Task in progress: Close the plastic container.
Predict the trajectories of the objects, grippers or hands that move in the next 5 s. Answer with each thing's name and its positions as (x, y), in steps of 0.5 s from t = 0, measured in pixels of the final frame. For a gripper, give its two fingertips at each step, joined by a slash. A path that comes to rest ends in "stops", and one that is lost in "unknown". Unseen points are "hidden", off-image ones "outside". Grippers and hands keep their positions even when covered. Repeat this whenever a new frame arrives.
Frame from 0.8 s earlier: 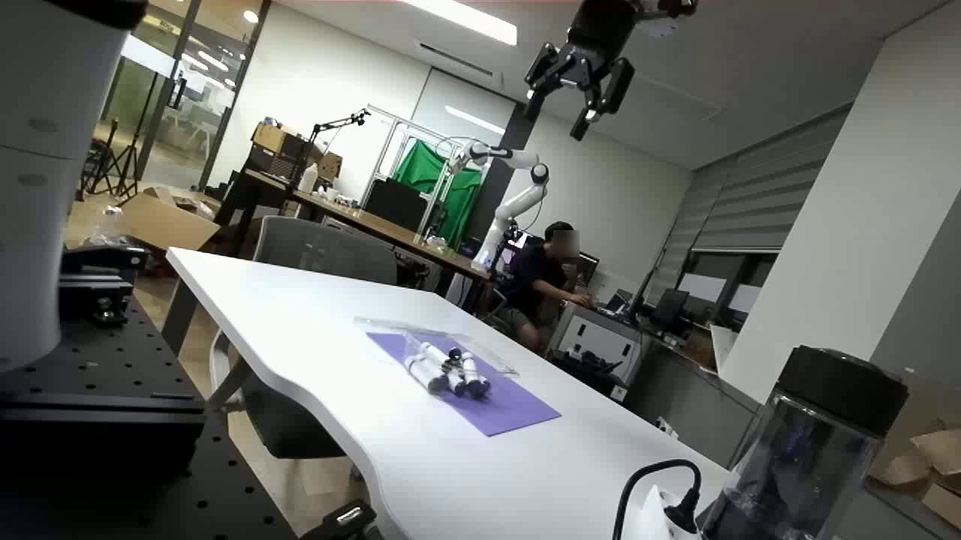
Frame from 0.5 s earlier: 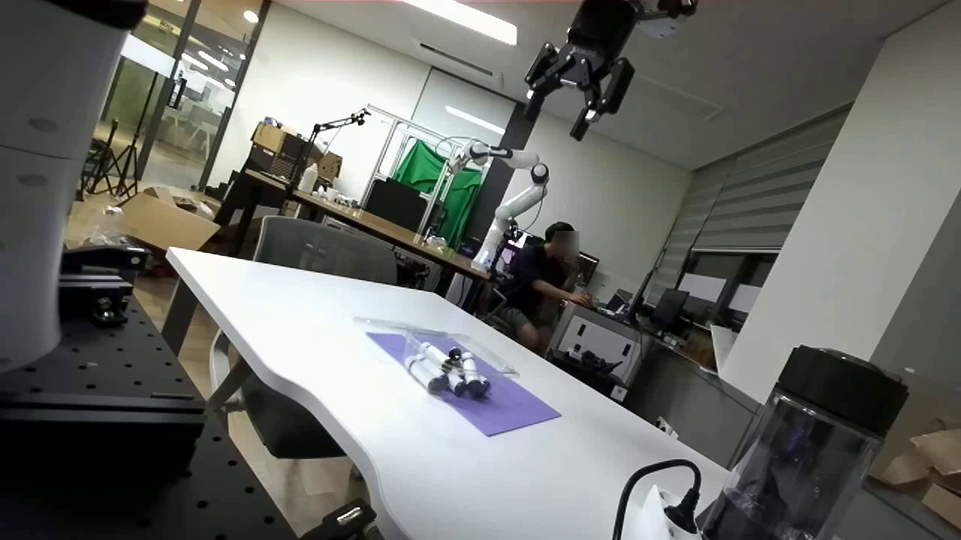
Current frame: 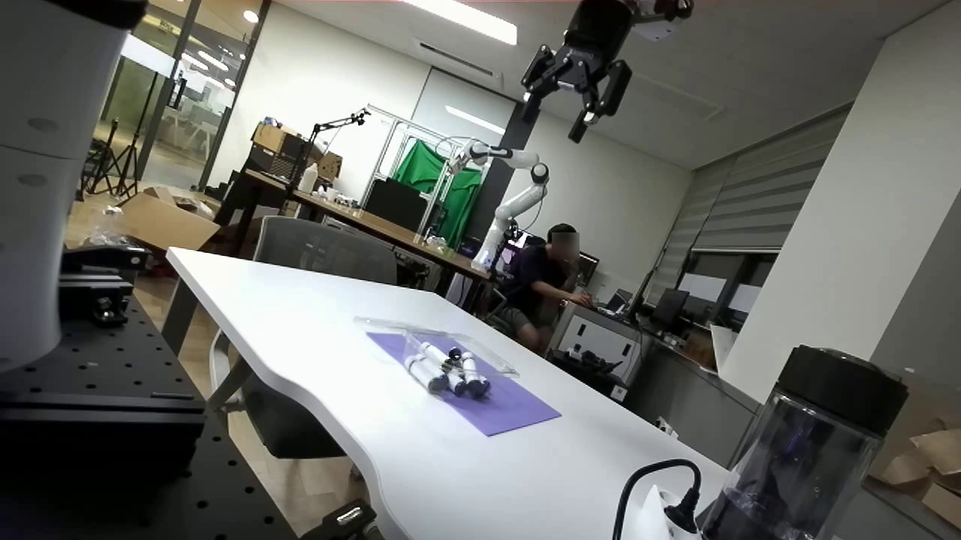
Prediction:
clear plastic container lid: (401, 330) (401, 330) (401, 330) (401, 330) (401, 330) (401, 330) (401, 330) (401, 330) (401, 330) (404, 324) (418, 311)
gripper: (573, 141)/(527, 125) (525, 202)/(473, 188) (471, 250)/(416, 243) (458, 255)/(406, 256) (458, 255)/(406, 256) (443, 256)/(396, 264) (418, 277)/(381, 291) (399, 303)/(366, 320) (390, 310)/(360, 331) (396, 290)/(372, 318) (414, 275)/(397, 307)

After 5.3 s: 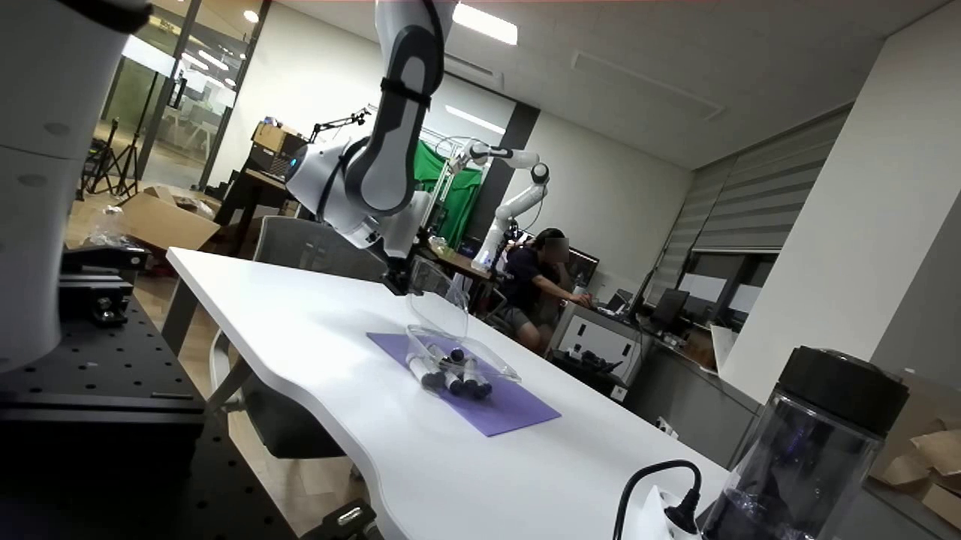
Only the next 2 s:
clear plastic container lid: (435, 299) (449, 293) (461, 307) (464, 348) (464, 348)
gripper: (432, 259)/(419, 292) (459, 234)/(449, 268) (497, 252)/(475, 283) (582, 289)/(543, 319) (589, 269)/(536, 282)

